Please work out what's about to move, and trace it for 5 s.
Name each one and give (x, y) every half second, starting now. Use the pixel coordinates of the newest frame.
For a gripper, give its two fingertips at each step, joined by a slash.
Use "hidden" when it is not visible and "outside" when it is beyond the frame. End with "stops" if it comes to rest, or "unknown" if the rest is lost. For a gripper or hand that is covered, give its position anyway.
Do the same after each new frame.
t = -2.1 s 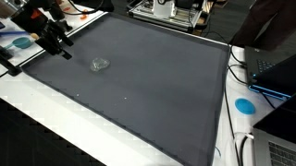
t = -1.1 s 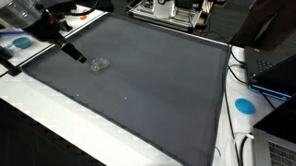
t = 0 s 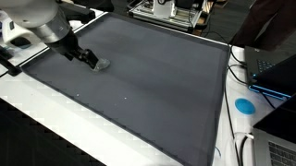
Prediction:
gripper: (72, 59)/(92, 67) (79, 54)/(101, 61) (86, 52)/(109, 58) (90, 50)/(114, 55) (91, 47)/(115, 52) (88, 43)/(113, 48) (85, 40)/(109, 46) (86, 38)/(107, 47) (85, 34)/(99, 47) (80, 29)/(89, 45) (79, 29)/(88, 45)

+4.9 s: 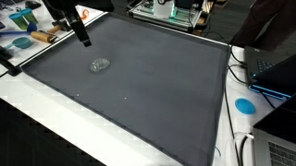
gripper: (79, 29)/(88, 45) (91, 38)/(95, 53) (98, 47)/(98, 61) (102, 52)/(97, 67) (102, 56)/(93, 69) (101, 61)/(97, 67) (99, 63)/(99, 64) (99, 63)/(99, 64) (101, 61)/(98, 65) (103, 54)/(96, 65) (98, 47)/(91, 62)

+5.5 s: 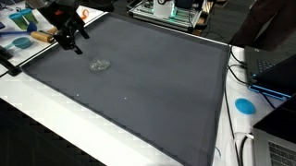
gripper: (87, 39)/(81, 53) (75, 32)/(68, 46) (70, 35)/(62, 48) (69, 38)/(62, 51) (68, 40)/(63, 52) (68, 41)/(65, 53) (71, 44)/(73, 55) (73, 42)/(83, 54) (80, 42)/(96, 54) (86, 43)/(106, 56) (90, 46)/(111, 58)

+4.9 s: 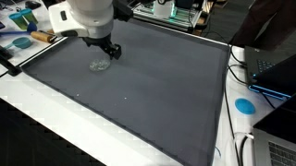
gripper: (90, 45)/(111, 57) (90, 48)/(112, 59) (91, 49)/(114, 59) (90, 50)/(113, 60) (88, 50)/(111, 60) (81, 45)/(105, 57) (76, 41)/(98, 54) (70, 35)/(85, 50) (67, 31)/(76, 45) stops

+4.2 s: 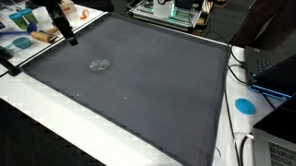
gripper: (66, 30)/(75, 44) (68, 30)/(76, 44) (68, 32)/(79, 45) (75, 44)/(92, 51) (77, 53)/(98, 54) (83, 61)/(103, 56) (88, 63)/(107, 57) (91, 65)/(107, 60) (95, 65)/(101, 63) stops

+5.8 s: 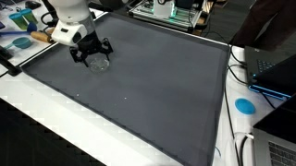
gripper: (88, 66)/(107, 60) (88, 64)/(108, 58) (90, 61)/(112, 57) (93, 57)/(116, 57) (94, 56)/(118, 60) (94, 59)/(117, 65) (90, 59)/(114, 67) (87, 54)/(110, 64) (81, 50)/(104, 61) (76, 46)/(97, 57) (63, 40)/(78, 50)

